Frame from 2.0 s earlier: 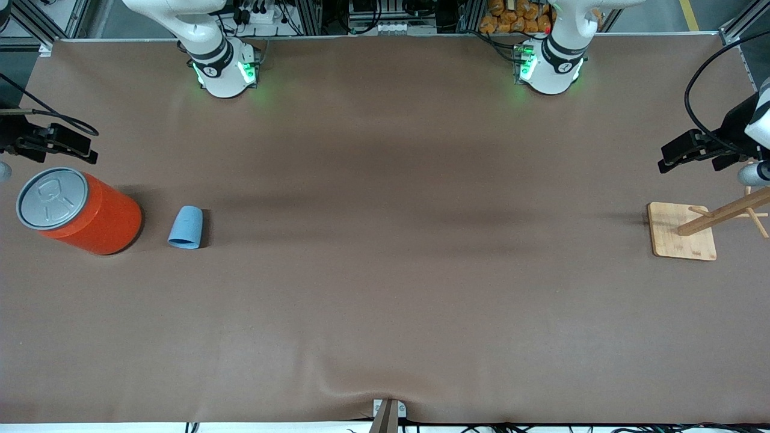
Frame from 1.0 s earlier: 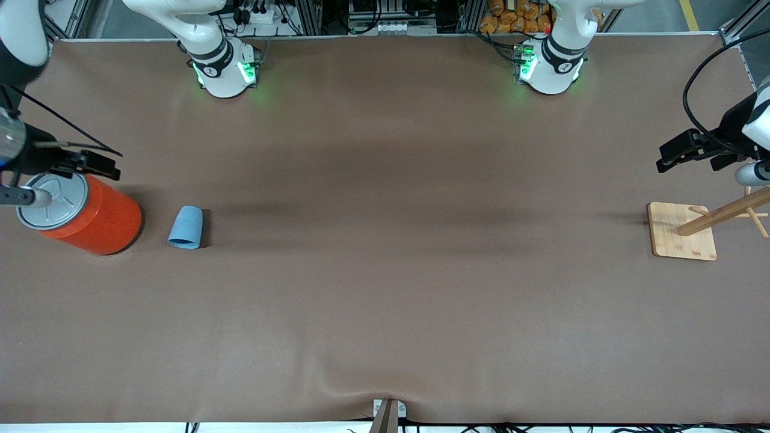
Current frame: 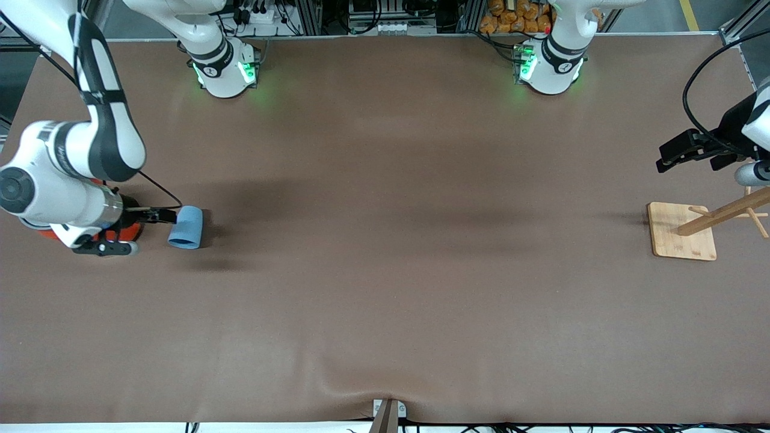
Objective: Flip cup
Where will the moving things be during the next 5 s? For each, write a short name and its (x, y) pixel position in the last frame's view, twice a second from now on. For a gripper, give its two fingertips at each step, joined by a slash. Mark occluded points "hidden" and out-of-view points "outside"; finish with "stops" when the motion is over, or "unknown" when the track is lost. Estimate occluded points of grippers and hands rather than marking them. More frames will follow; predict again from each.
light blue cup: (186, 227) (186, 227) (186, 227) (186, 228) (229, 235) (272, 243) (336, 232) (372, 224) (378, 223) stops
robot's left gripper: (660, 169)/(710, 166) (660, 169)/(709, 166) (660, 169)/(709, 166) (660, 169)/(709, 166) (660, 169)/(709, 166) (660, 169)/(710, 166) (660, 169)/(710, 166) (660, 169)/(709, 166) (656, 170)/(705, 168) (643, 170)/(689, 170) (587, 191)/(621, 193)
robot's right gripper: (139, 219)/(172, 219) (152, 236)/(184, 233) (168, 232)/(197, 229) (172, 231)/(198, 227) (167, 244)/(192, 232) (236, 258)/(255, 235) (333, 247)/(340, 221) (379, 238)/(379, 213) (379, 237)/(378, 209) (374, 220)/(373, 189) (296, 251)/(312, 218)

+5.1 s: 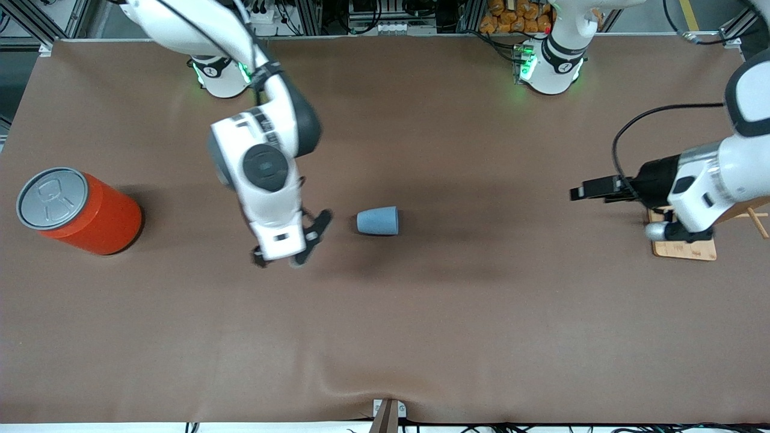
light blue cup: (378, 221) (378, 221) (378, 221) (378, 221) (378, 221) (378, 221) (377, 221) (375, 221) (374, 221) (385, 216) (475, 223)
robot's left gripper: (572, 196)/(604, 197) (500, 210)/(524, 210) (447, 220)/(467, 218) (419, 228)/(431, 226) (390, 227)/(400, 224) (388, 227)/(398, 225) (385, 224)/(395, 221) (378, 221)/(387, 219) (381, 221)/(382, 221) (384, 218)/(385, 218) (475, 223)/(476, 223)
robot's right gripper: (271, 258)/(292, 226) (185, 259)/(224, 238) (132, 258)/(177, 250) (101, 240)/(143, 240) (82, 200)/(119, 204) (77, 190)/(119, 194) (35, 171)/(81, 175) (41, 171)/(87, 175) (41, 161)/(87, 164) (41, 155)/(88, 157) (40, 155)/(88, 157)

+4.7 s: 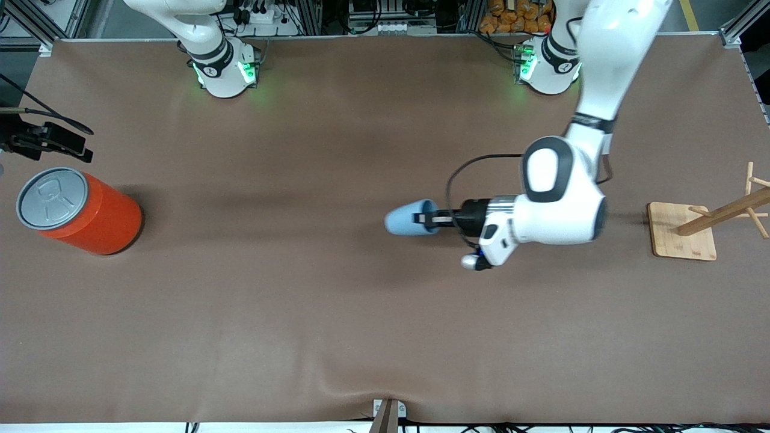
light blue cup: (411, 219) (533, 227) (561, 232) (566, 230) (569, 229) stops
robot's left gripper: (412, 218)/(414, 218) (524, 220)/(526, 220) (556, 224)/(557, 224) (560, 220)/(562, 220) (555, 220)/(574, 220) (569, 225)/(608, 223) (593, 234)/(636, 231) (635, 205)/(682, 201) (666, 148)/(720, 143) (698, 145)/(753, 142) (691, 147)/(744, 143)

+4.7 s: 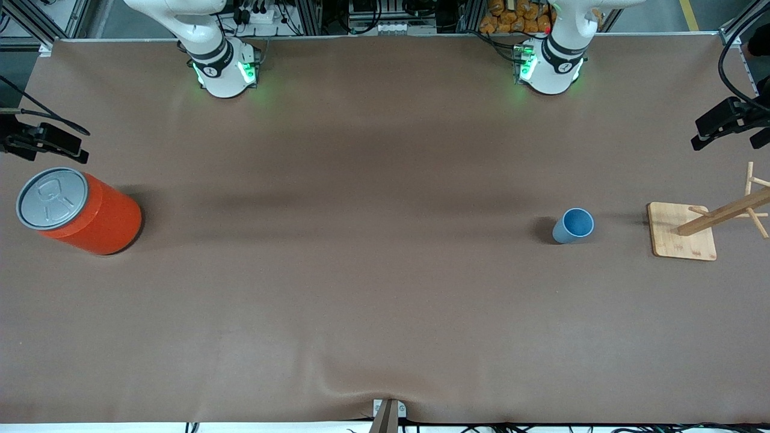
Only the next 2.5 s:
robot's left gripper: (696, 147)/(750, 144) (683, 147)/(736, 144) (680, 148)/(731, 145) stops

